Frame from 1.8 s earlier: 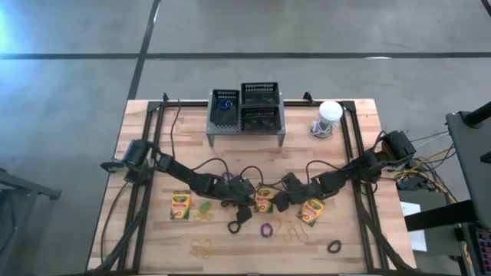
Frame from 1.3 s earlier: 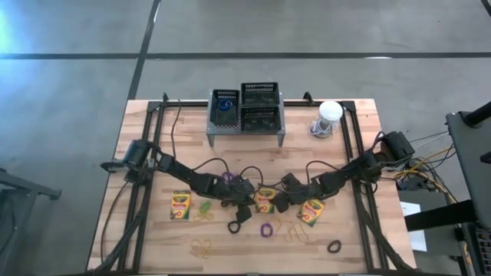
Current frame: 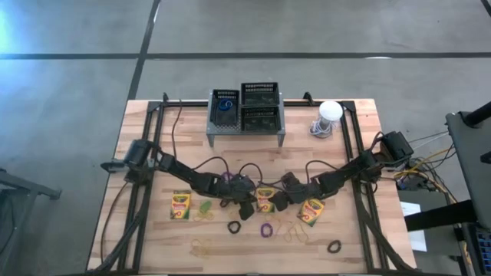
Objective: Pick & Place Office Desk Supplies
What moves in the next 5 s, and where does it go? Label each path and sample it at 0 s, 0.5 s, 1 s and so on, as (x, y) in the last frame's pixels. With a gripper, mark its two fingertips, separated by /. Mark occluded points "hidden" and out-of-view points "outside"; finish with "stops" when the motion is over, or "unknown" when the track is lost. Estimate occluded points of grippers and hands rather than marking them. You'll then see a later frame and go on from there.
yellow crayon box: (265, 200) (265, 200) (265, 201) (265, 201) (264, 206) (264, 208) (266, 207) (266, 204) (263, 195) (257, 174) (251, 154)
robot's left gripper: (256, 200)/(256, 200) (255, 200)/(255, 200) (255, 200)/(255, 200) (256, 199)/(256, 199) (257, 199)/(257, 199) (256, 199)/(256, 199) (252, 214)/(252, 214) (254, 204)/(254, 204) (250, 187)/(250, 187) (235, 170)/(236, 173) (232, 164)/(233, 167)
robot's right gripper: (268, 199)/(273, 196) (267, 198)/(272, 195) (268, 199)/(274, 197) (267, 201)/(272, 198) (269, 202)/(274, 199) (268, 202)/(273, 198) (272, 202)/(277, 197) (274, 201)/(275, 199) (271, 193)/(271, 193) (272, 171)/(272, 171) (260, 145)/(260, 145)

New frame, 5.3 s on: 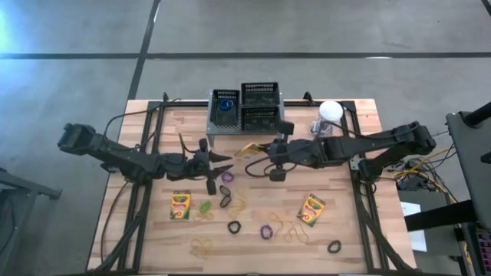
yellow crayon box: (249, 151) (247, 153) (248, 159) (248, 165) (248, 168) (245, 160) (249, 161) (251, 158) (253, 159) (254, 162) (260, 163)
robot's left gripper: (232, 159)/(233, 166) (237, 152)/(241, 167) (246, 158)/(247, 164) (246, 162)/(246, 165) (242, 166)/(242, 168) (238, 156)/(238, 158) (243, 155)/(243, 156) (245, 151)/(245, 153) (245, 152)/(245, 153) (246, 153)/(246, 156) (244, 163)/(242, 170)
robot's right gripper: (260, 147)/(260, 147) (258, 150)/(258, 150) (258, 155)/(258, 155) (265, 167)/(266, 158) (269, 189)/(272, 178) (265, 177)/(266, 174) (265, 161)/(265, 161) (261, 155)/(260, 156) (258, 153)/(258, 154) (258, 155)/(258, 155) (265, 159)/(265, 159)

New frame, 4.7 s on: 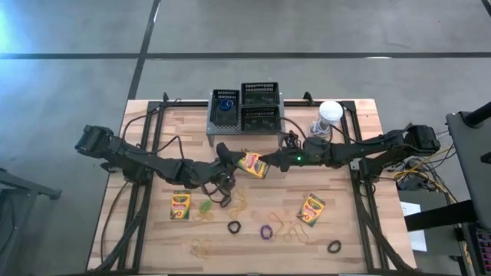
yellow crayon box: (254, 164) (265, 162) (272, 126) (263, 122) (257, 119) (256, 121) stops
robot's left gripper: (246, 154)/(245, 159) (242, 165)/(241, 173) (242, 174)/(243, 184) (243, 173)/(244, 183) (242, 173)/(243, 183) (242, 173)/(243, 183) (242, 173)/(243, 183) (243, 173)/(244, 183) (243, 174)/(245, 184) (240, 196)/(240, 205) (244, 205)/(245, 214)
robot's right gripper: (259, 159)/(259, 158) (271, 156)/(271, 155) (277, 123)/(277, 121) (261, 115)/(262, 113) (258, 115)/(258, 114) (258, 117)/(259, 116) (260, 114)/(262, 110) (266, 128)/(267, 121) (278, 193)/(278, 187) (278, 230)/(276, 223) (276, 233)/(275, 229)

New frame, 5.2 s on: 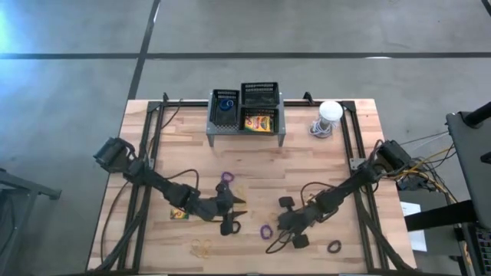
yellow rubber band: (276, 223) (270, 173) (265, 123) (250, 77) (256, 89) (259, 97) stops
robot's left gripper: (246, 202)/(247, 212) (248, 180)/(250, 189) (249, 179)/(251, 188) (247, 182)/(248, 191) (241, 185)/(243, 194) (241, 186)/(243, 194) (241, 186)/(243, 194) (243, 184)/(244, 192) (246, 184)/(247, 193) (244, 190)/(245, 199) (222, 192)/(224, 200)
robot's right gripper: (279, 229)/(279, 229) (275, 190)/(275, 190) (268, 123)/(268, 123) (255, 70)/(255, 70) (253, 79)/(253, 79) (266, 92)/(267, 91) (263, 95)/(265, 89) (267, 153)/(267, 150) (270, 195)/(269, 192) (272, 223)/(268, 215) (266, 224)/(263, 215)

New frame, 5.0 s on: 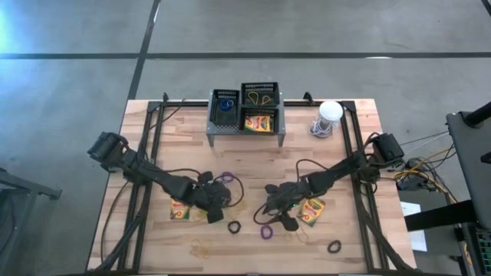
green hair tie: hidden hidden hidden (219, 198) (222, 158) (226, 107) hidden hidden (229, 114) stops
robot's left gripper: (222, 192)/(224, 200) (207, 197)/(209, 203) (206, 200)/(207, 202) (215, 199)/(216, 200) (232, 124)/(232, 125) (223, 104)/(223, 104) (222, 113)/(224, 115) (223, 112)/(226, 115) (225, 108)/(228, 110) (224, 105)/(227, 108) (190, 102)/(190, 102)
robot's right gripper: (266, 224)/(263, 215) (265, 221)/(262, 212) (265, 220)/(262, 212) (263, 219)/(261, 210) (252, 209)/(251, 200) (250, 199)/(250, 190) (248, 192)/(249, 183) stops

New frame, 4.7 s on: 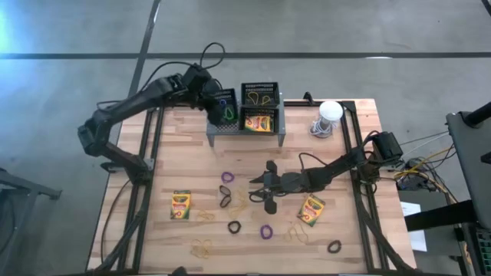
yellow crayon box: (311, 210) (311, 210) (311, 210) (311, 210) (311, 210) (311, 210) (310, 210) (308, 210) (306, 210) (291, 208) (280, 207)
robot's left gripper: (218, 105)/(220, 107) (194, 104)/(194, 104) (208, 99)/(208, 99) (211, 94)/(211, 94) (211, 102)/(211, 102) (229, 172)/(229, 172) (247, 197)/(247, 198) (273, 221)/(273, 222) (279, 224)/(279, 224) (267, 221)/(267, 221) (264, 217)/(264, 217)
robot's right gripper: (248, 192)/(249, 183) (248, 192)/(249, 183) (248, 192)/(249, 183) (248, 191)/(249, 182) (244, 180)/(247, 171) (254, 206)/(253, 197) (293, 220)/(293, 211) (319, 216)/(322, 209) (312, 221)/(316, 214) (279, 215)/(283, 209) (289, 208)/(292, 200)

